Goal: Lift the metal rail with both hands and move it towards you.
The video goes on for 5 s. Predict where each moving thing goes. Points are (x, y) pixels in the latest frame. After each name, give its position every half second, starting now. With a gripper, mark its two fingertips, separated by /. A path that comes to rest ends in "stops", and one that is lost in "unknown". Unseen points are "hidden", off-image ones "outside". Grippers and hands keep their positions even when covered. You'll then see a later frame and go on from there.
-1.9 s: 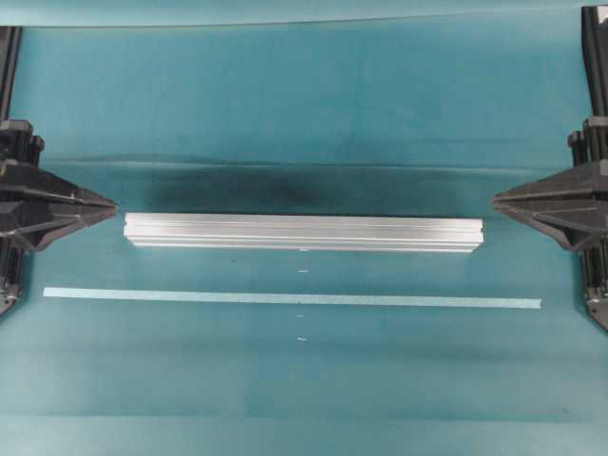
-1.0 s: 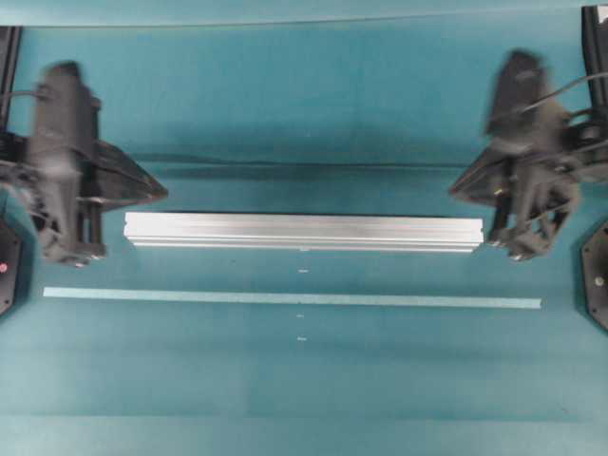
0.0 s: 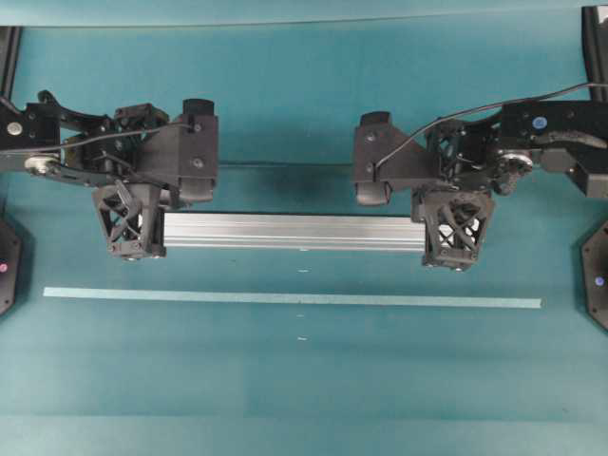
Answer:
silver metal rail: (303, 232) (303, 232) (303, 232) (303, 232) (303, 232) (303, 232) (303, 233) (303, 231) (306, 210) (311, 189) (315, 180)
robot's left gripper: (210, 208)/(210, 208) (205, 187)/(202, 236) (211, 185)/(208, 250) (218, 197)/(214, 259) (222, 202)/(219, 261) (221, 206)/(218, 263) (220, 226)/(219, 247) (220, 227)/(219, 247) (212, 203)/(212, 226) (209, 178)/(207, 206) (198, 172)/(197, 204)
robot's right gripper: (410, 227)/(410, 227) (408, 250)/(408, 207) (410, 262)/(407, 203) (407, 262)/(406, 205) (411, 266)/(411, 211) (410, 268)/(411, 214) (412, 257)/(413, 235) (411, 257)/(412, 235) (422, 237)/(423, 212) (460, 222)/(462, 193) (491, 215)/(493, 182)

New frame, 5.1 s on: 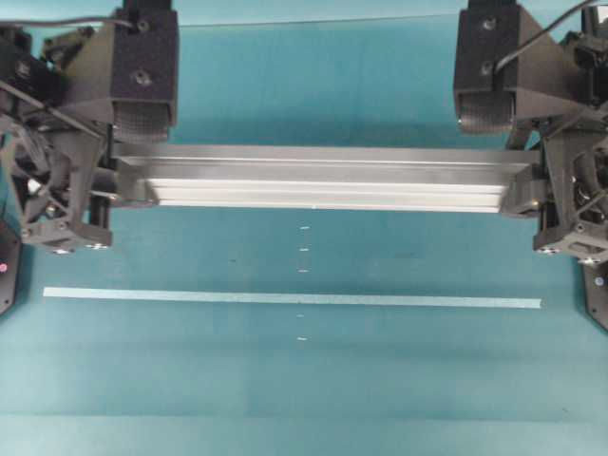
silver metal rail: (315, 178) (315, 174) (314, 195) (305, 236) (304, 252) (303, 263) (303, 271) (303, 275) stops
robot's left gripper: (191, 170)/(191, 203) (193, 165)/(193, 198) (198, 182)/(197, 212) (210, 223)/(209, 248) (214, 247)/(214, 270) (215, 254)/(215, 276) (217, 261)/(217, 283) (219, 265)/(219, 287) (217, 267)/(218, 288) (220, 267)/(221, 288) (222, 268)/(223, 290)
robot's right gripper: (487, 215)/(489, 181) (488, 215)/(491, 180) (482, 229)/(485, 197) (439, 263)/(442, 236) (421, 280)/(423, 256) (418, 289)/(420, 266) (416, 293)/(418, 270) (415, 298)/(417, 275) stops

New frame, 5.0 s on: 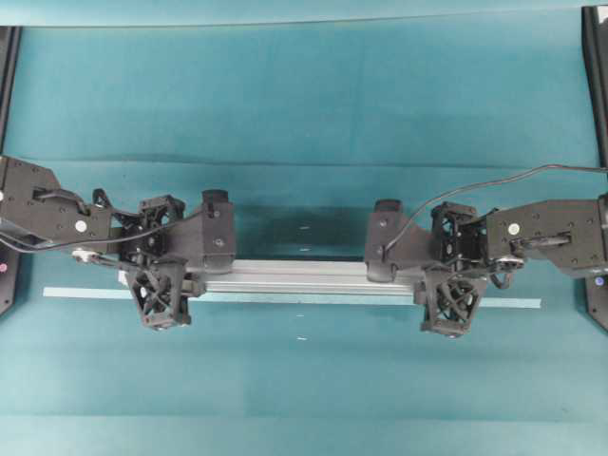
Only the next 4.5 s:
robot's left gripper: (222, 269)/(222, 290) (218, 252)/(222, 305) (211, 246)/(212, 304) (200, 221)/(197, 287) (175, 195)/(169, 270) (149, 176)/(141, 255) (141, 174)/(133, 254) (139, 175)/(132, 254) (135, 173)/(127, 253) unknown
robot's right gripper: (413, 299)/(415, 274) (412, 318)/(418, 268) (407, 316)/(414, 261) (404, 273)/(413, 212) (430, 243)/(437, 174) (489, 228)/(491, 152) (502, 228)/(504, 153) (517, 221)/(519, 147) (525, 217)/(527, 145) unknown

